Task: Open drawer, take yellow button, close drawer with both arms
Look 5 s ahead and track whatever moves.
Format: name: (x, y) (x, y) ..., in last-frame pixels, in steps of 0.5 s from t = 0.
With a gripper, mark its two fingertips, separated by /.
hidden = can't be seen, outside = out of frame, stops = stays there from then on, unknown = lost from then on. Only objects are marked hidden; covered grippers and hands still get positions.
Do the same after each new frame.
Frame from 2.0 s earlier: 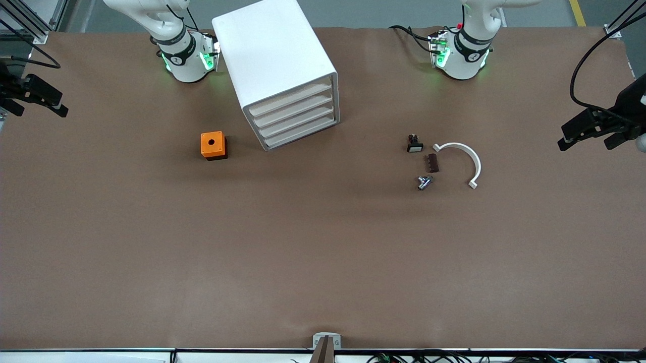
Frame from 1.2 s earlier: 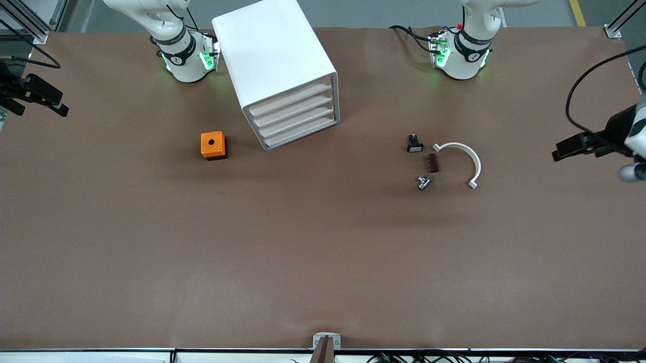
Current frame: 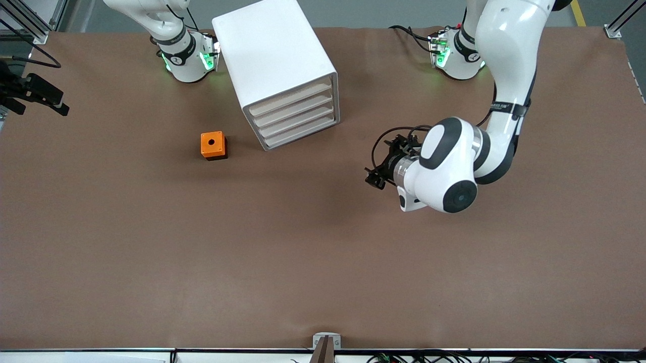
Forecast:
white cabinet drawer: (275, 58) (275, 58) (275, 58) (275, 58) (275, 58) (275, 58) (275, 58) (277, 63) (288, 87) (297, 107) (297, 107)
robot's left gripper: (367, 169)/(384, 144) (349, 154)/(354, 128) (336, 140)/(336, 118) (325, 124)/(324, 111) (318, 110)/(318, 98) (315, 97)/(314, 86) (312, 84)/(311, 78) (313, 84)/(313, 82) (326, 106)/(326, 104) (342, 125)/(342, 123) (343, 133)/(345, 123)
robot's right gripper: (26, 112)/(66, 113) (26, 111)/(67, 112) (26, 110)/(67, 111) (28, 109)/(68, 110) (39, 121)/(78, 122) (41, 134)/(80, 135) (50, 143)/(87, 145) (52, 141)/(89, 146) (95, 135)/(129, 146) (143, 125)/(175, 140) (200, 113)/(230, 130)

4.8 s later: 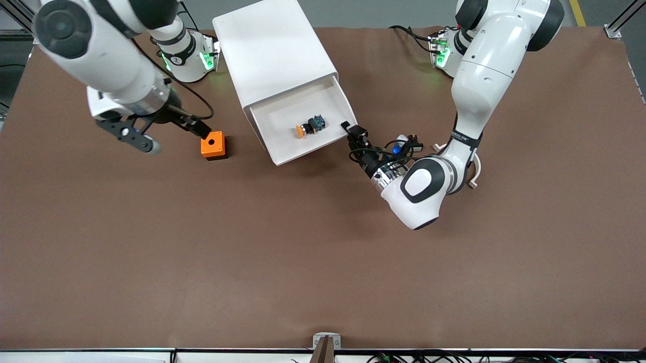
robot's left gripper: (343, 126)/(343, 123) (343, 146)/(353, 125) (349, 173)/(369, 148) (356, 200)/(378, 182) (360, 215)/(386, 199) (373, 223)/(400, 207) (361, 220)/(389, 205) (357, 216)/(385, 203) stops
robot's right gripper: (174, 118)/(205, 135) (221, 106)/(250, 124) (253, 100)/(280, 119) (283, 106)/(307, 126) (291, 112)/(313, 132) (294, 113)/(313, 135) (299, 114)/(318, 136) (300, 115)/(318, 136) (300, 116)/(317, 136) (306, 123)/(314, 133) (308, 126)/(316, 135)

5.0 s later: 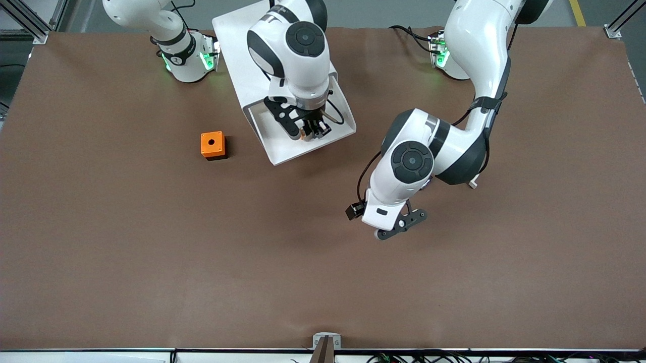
white cabinet drawer: (297, 107) (297, 107) (297, 107) (297, 107) (290, 94) (284, 80) (278, 67) (275, 58) stops
yellow push button with dark body: (309, 129) (274, 141) (209, 164) (143, 182) (101, 195) (93, 207) (92, 218) (94, 225) (104, 226) (118, 228) (134, 229)
robot's left gripper: (355, 214)/(383, 201) (345, 207)/(374, 195) (317, 184)/(345, 173) (300, 166)/(327, 155) (292, 146)/(319, 134) (284, 134)/(310, 122) (279, 123)/(304, 110) (275, 116)/(300, 102) (276, 116)/(300, 102) (291, 125)/(317, 111) (346, 114)/(380, 104)
robot's right gripper: (308, 125)/(316, 135) (273, 137)/(283, 146) (208, 158)/(221, 165) (144, 178)/(157, 182) (96, 194)/(109, 196) (82, 212)/(95, 213) (83, 220)/(95, 220) (93, 224)/(105, 224) (101, 227)/(112, 226) (116, 228)/(127, 228) (132, 229)/(143, 229)

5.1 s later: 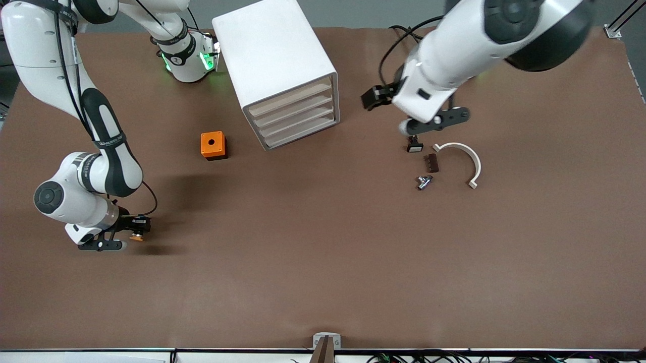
robot's left gripper: (368, 107)/(403, 99) (465, 118)/(501, 114) (527, 125)/(562, 120) (534, 150)/(569, 144) (534, 157)/(569, 151) (539, 153)/(576, 147) (548, 151)/(587, 145) stops
robot's right gripper: (136, 228)/(147, 228) (141, 227)/(152, 227) (140, 225)/(154, 226) (132, 224)/(158, 225) (128, 220)/(155, 220) (106, 201)/(136, 201) (70, 173)/(105, 174) (54, 156)/(91, 157) (55, 156)/(92, 157) (42, 156)/(81, 157) (35, 138)/(75, 140)

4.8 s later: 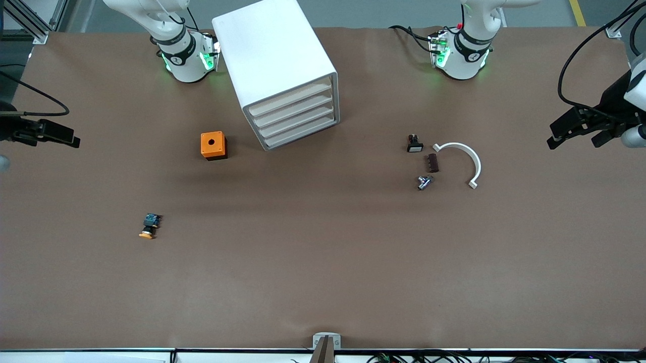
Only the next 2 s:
robot's right gripper: (38, 142)/(78, 144) (25, 129)/(66, 130) (27, 120)/(68, 121) (32, 115)/(72, 117) (27, 123)/(68, 124)

